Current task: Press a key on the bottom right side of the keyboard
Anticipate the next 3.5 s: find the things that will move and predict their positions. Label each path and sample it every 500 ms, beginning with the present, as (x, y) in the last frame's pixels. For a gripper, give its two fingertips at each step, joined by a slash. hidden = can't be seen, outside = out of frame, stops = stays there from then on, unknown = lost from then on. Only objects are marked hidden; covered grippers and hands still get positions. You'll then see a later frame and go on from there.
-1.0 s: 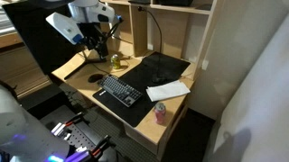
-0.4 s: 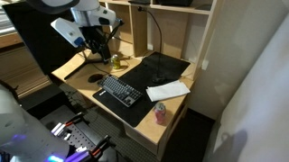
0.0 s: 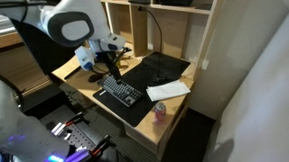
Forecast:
black robot gripper: (118, 84)/(120, 82) (125, 99)/(127, 98) (122, 120)/(124, 118) (123, 118)/(125, 116) (123, 115)/(124, 113) (124, 112)/(126, 110) (125, 110)/(127, 108) (125, 107)/(127, 105)

